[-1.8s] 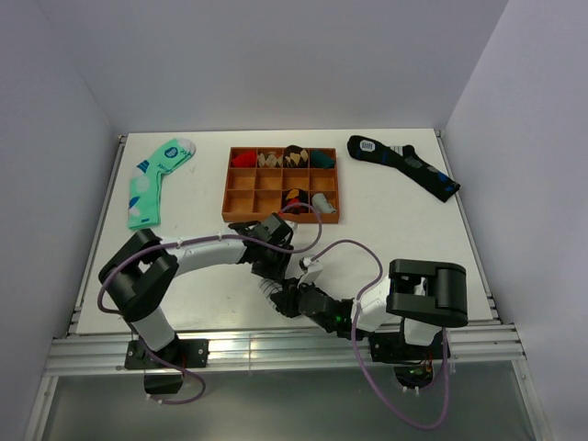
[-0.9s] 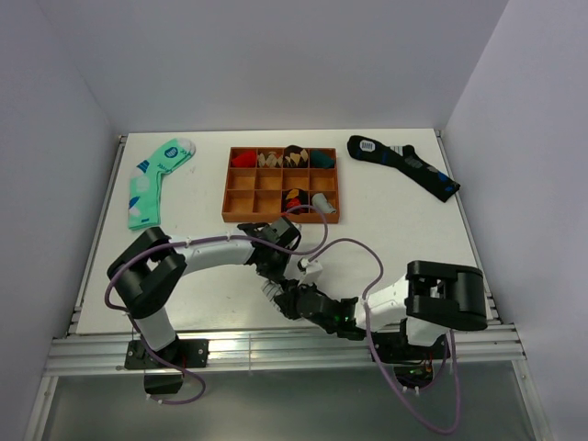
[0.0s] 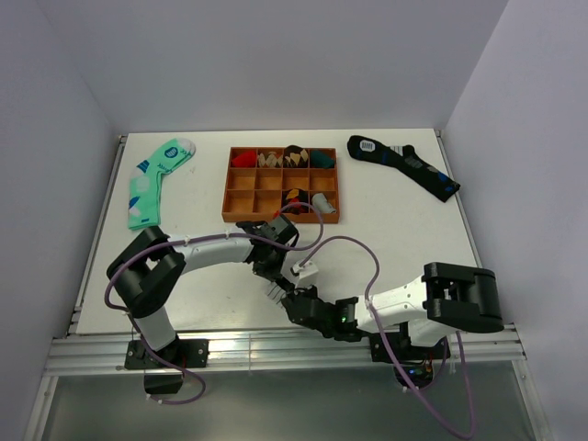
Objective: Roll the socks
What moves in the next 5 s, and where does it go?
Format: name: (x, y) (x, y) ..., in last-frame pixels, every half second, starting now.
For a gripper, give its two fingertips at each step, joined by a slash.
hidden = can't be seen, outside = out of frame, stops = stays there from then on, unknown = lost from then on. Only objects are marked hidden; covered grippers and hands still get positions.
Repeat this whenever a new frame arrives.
black-and-white striped sock: (277, 292) (272, 291) (268, 290) (264, 289) (261, 288) (262, 288) (264, 289) (265, 289) (267, 289) (270, 289) (275, 289)
robot's left gripper: (273, 278)/(273, 278) (268, 277)/(268, 277) (266, 275)/(266, 275) (261, 270)/(263, 271) (250, 257)/(260, 257) (234, 279)/(251, 276) (242, 278)/(258, 274) (238, 284)/(253, 280) (243, 284)/(257, 281) (250, 283)/(262, 281) (261, 279)/(265, 278)
robot's right gripper: (284, 301)/(287, 299) (276, 299)/(279, 298) (272, 294)/(275, 294) (266, 293)/(269, 293) (263, 295)/(266, 295) (265, 293)/(267, 293) (266, 293)/(268, 294) (267, 294)/(269, 294) (270, 294)/(272, 294) stops

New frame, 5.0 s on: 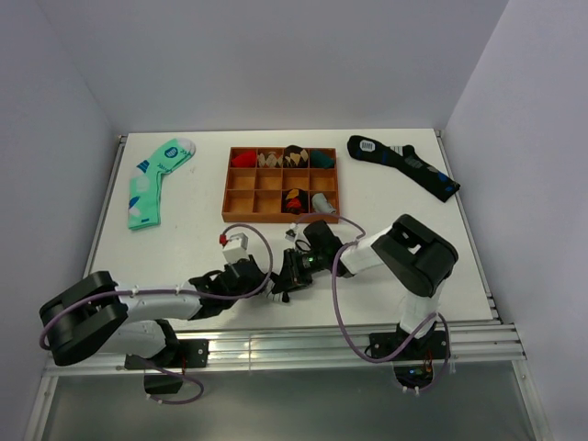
robot's left gripper: (262, 278)/(266, 277) (269, 275)/(273, 274) (269, 275)/(273, 275) (269, 277)/(274, 277) (267, 279)/(272, 280) (267, 280)/(272, 281) (268, 280)/(272, 282) (269, 281)/(273, 282) (270, 281)/(274, 282) (273, 282)/(277, 282) (272, 280)/(279, 279)
robot's right gripper: (275, 293)/(278, 294) (284, 284)/(290, 284) (305, 277)/(314, 276) (295, 284)/(303, 279) (283, 289)/(292, 282) (269, 296)/(279, 287) (269, 297)/(281, 286) (267, 296)/(280, 286) (269, 294)/(279, 286) stops

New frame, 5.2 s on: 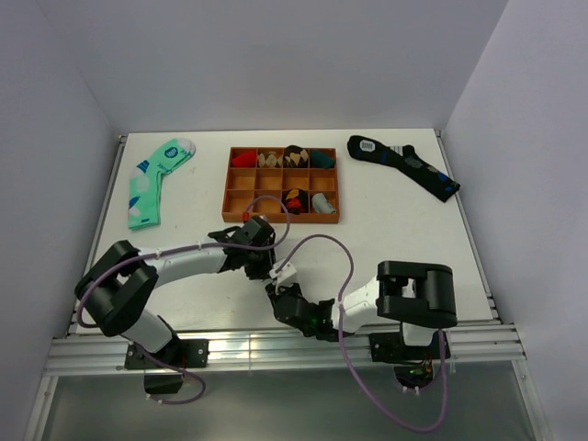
black-and-white striped sock: hidden (260, 280) hidden hidden hidden hidden hidden hidden hidden (263, 205) (264, 205)
robot's left gripper: (270, 277)/(279, 275) (265, 266)/(275, 262) (254, 240)/(263, 234) (236, 225)/(247, 220) (228, 229)/(239, 224) (219, 226)/(230, 222) stops
robot's right gripper: (269, 291)/(277, 286) (259, 292)/(266, 288) (263, 289)/(270, 286) (272, 253)/(279, 251) (270, 185)/(278, 185) (267, 185)/(273, 184) (268, 196)/(274, 194) (264, 198)/(270, 197) (260, 203)/(266, 201) (257, 208)/(263, 207) (258, 208)/(264, 208)

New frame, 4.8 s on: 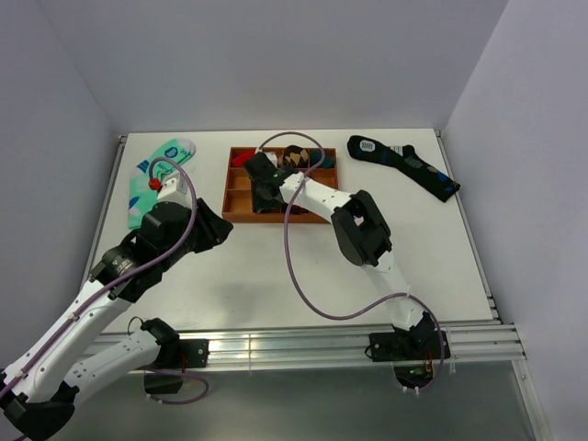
black-and-white striped sock: (264, 205) (265, 204) (266, 204) (266, 202) (266, 202) (266, 202) (266, 200) (266, 199) (265, 196) stops
robot's left gripper: (219, 228)/(230, 224) (221, 228)/(232, 224) (224, 221)/(237, 215) (221, 206)/(233, 200) (218, 206)/(229, 201) (223, 212)/(229, 209) (223, 212)/(229, 210) (223, 212)/(229, 211) (223, 211)/(229, 209) stops
robot's right gripper: (257, 208)/(263, 208) (258, 208)/(264, 208) (259, 209)/(265, 209) (261, 209)/(266, 210) (263, 210)/(269, 210) (264, 209)/(269, 210) (263, 209)/(271, 210) (261, 208)/(272, 209) (269, 204)/(283, 206) (273, 199)/(288, 201) (280, 205)/(296, 207)

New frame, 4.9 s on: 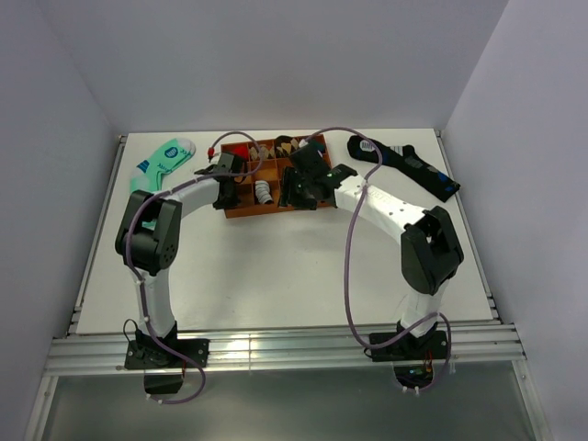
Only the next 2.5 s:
robot's left gripper: (223, 206)/(227, 206) (224, 207)/(227, 207) (230, 207)/(233, 207) (220, 178)/(241, 175) (188, 186)/(210, 181) (194, 225)/(215, 224)
robot's right gripper: (280, 205)/(295, 207) (285, 205)/(300, 206) (288, 209)/(304, 211) (290, 204)/(306, 205) (321, 218)/(344, 220) (348, 239)/(373, 242)

